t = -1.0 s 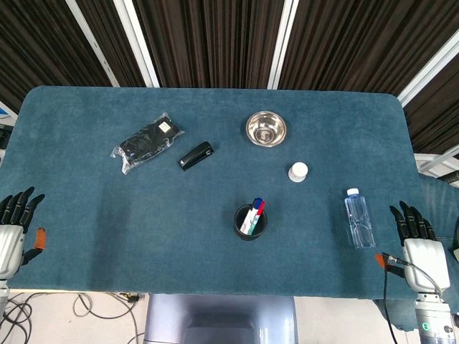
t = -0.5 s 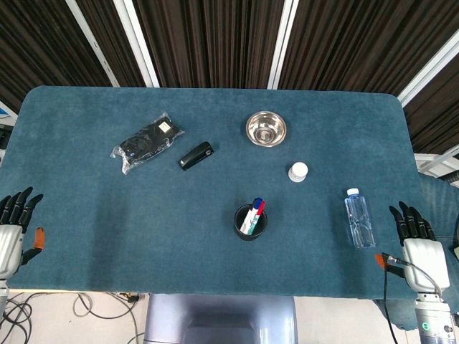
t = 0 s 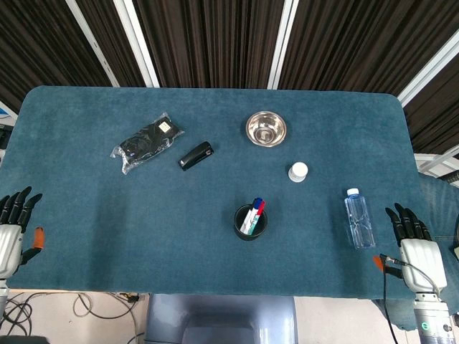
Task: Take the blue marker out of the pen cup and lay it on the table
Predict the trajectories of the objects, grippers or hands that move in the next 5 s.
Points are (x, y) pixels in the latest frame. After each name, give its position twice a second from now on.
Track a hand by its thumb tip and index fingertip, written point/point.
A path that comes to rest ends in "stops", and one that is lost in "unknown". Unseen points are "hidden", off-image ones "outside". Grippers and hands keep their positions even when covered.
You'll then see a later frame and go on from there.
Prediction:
right robot hand: (374, 257)/(386, 209) (363, 250)/(372, 200) (333, 230)/(334, 180) (295, 218)/(287, 176) (267, 218)/(256, 189) (261, 216)/(252, 196) (260, 213)/(254, 199) (257, 213)/(253, 202) (257, 213)/(254, 203) (258, 213)/(255, 205) (259, 214)/(257, 206)

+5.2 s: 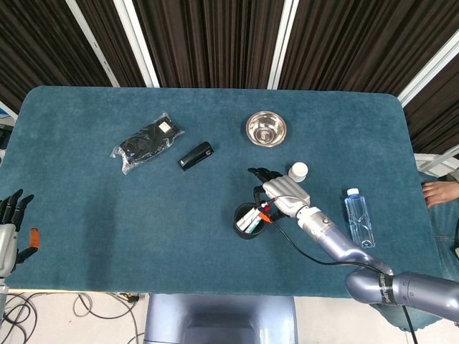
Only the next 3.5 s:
blue marker: (254, 214) (255, 209) (272, 179) (280, 179) (284, 188) (294, 213) stops
right robot hand: (260, 214)/(258, 206) (260, 209)/(260, 201) (279, 180)/(280, 171) (284, 181)/(286, 172) (285, 191)/(286, 181) (289, 205)/(285, 167) (318, 197)/(318, 150) (364, 234)/(371, 185)

